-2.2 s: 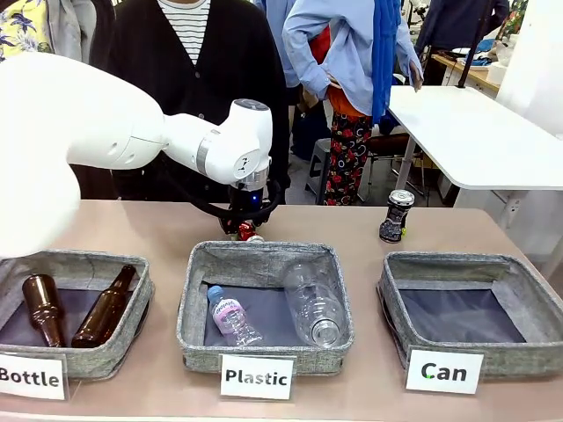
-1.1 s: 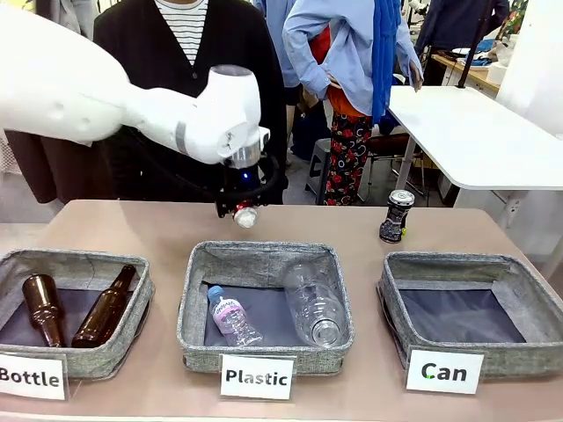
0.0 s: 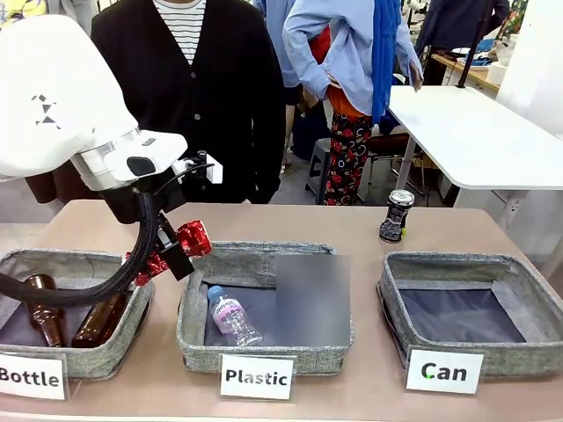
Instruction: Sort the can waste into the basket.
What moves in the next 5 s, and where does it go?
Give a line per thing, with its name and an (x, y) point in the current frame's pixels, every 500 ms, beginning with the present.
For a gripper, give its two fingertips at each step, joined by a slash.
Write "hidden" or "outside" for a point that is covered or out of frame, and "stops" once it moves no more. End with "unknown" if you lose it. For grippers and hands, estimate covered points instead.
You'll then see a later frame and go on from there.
crushed red can: (168, 253) (242, 240) (385, 214) (463, 271) (460, 266) (458, 283) (455, 300) (453, 317) (458, 322) stops
robot's left gripper: (187, 277)/(187, 277) (229, 272)/(229, 272) (394, 237)/(394, 237) (462, 286)/(462, 286) (474, 299)/(450, 256) (481, 295)/(459, 253) (482, 276)/(456, 231) (388, 215)/(358, 181) (169, 147)/(158, 166) (30, 154)/(62, 198) (39, 153)/(69, 197)
robot's right gripper: outside outside outside outside outside outside outside outside (458, 194)/(446, 143) (434, 226)/(424, 166) (435, 221)/(423, 162)

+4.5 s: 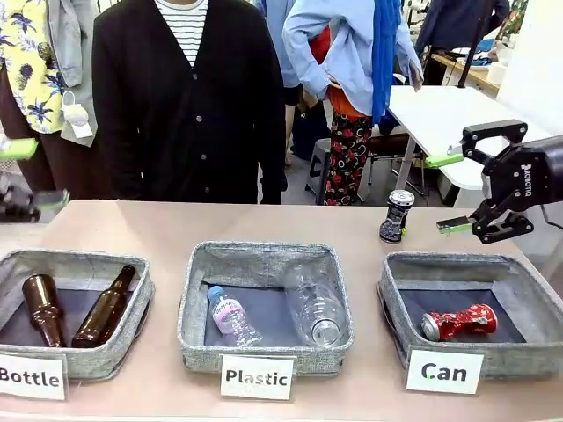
robot's right gripper: (434, 226)/(424, 166) (435, 221)/(423, 162) (435, 221)/(423, 163) (436, 189)/(429, 153) (437, 189)/(430, 154) (438, 189)/(431, 156) (453, 173)/(441, 146) (456, 183)/(443, 173) (455, 197)/(443, 186) (450, 187)/(444, 188) (449, 218)/(459, 235)

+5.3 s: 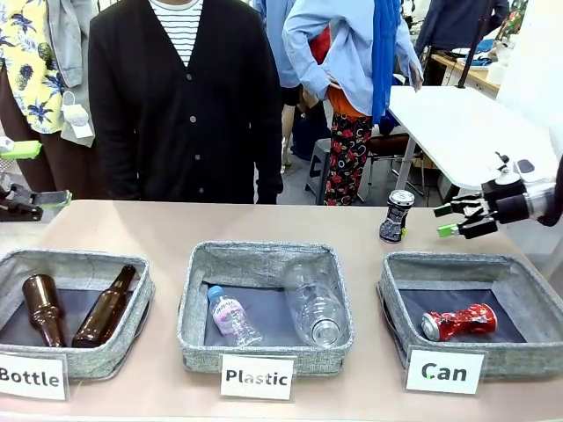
crushed red can: (459, 322) (459, 322) (459, 322) (459, 322) (459, 322) (459, 322) (459, 322) (459, 322) (459, 322) (456, 320) (442, 309)
crushed black can: (397, 216) (397, 216) (397, 216) (397, 216) (397, 216) (405, 207) (429, 217) (472, 255) (504, 286) (490, 320) (480, 332)
robot's right gripper: (432, 217)/(436, 233) (415, 214)/(415, 232) (405, 211)/(400, 227) (398, 207)/(392, 222) (386, 212)/(385, 215) (385, 211)/(383, 215) (392, 196)/(392, 196) (438, 251)/(438, 251) (492, 311)/(503, 318) (478, 296)/(502, 314) (463, 278)/(495, 309)

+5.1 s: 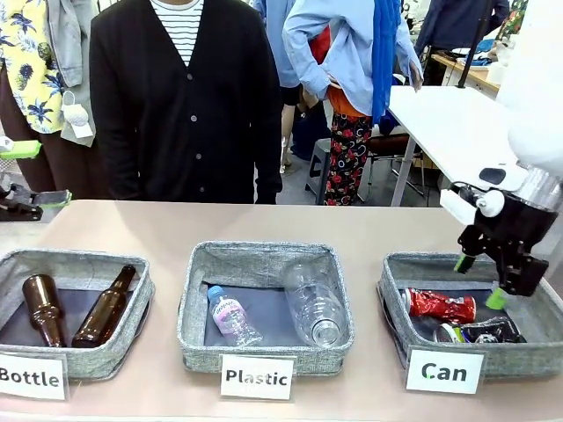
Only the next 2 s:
robot's right gripper: (458, 275)/(486, 305) (441, 249)/(450, 264) (415, 190)/(421, 177) (413, 190)/(418, 172) (414, 190)/(418, 173)

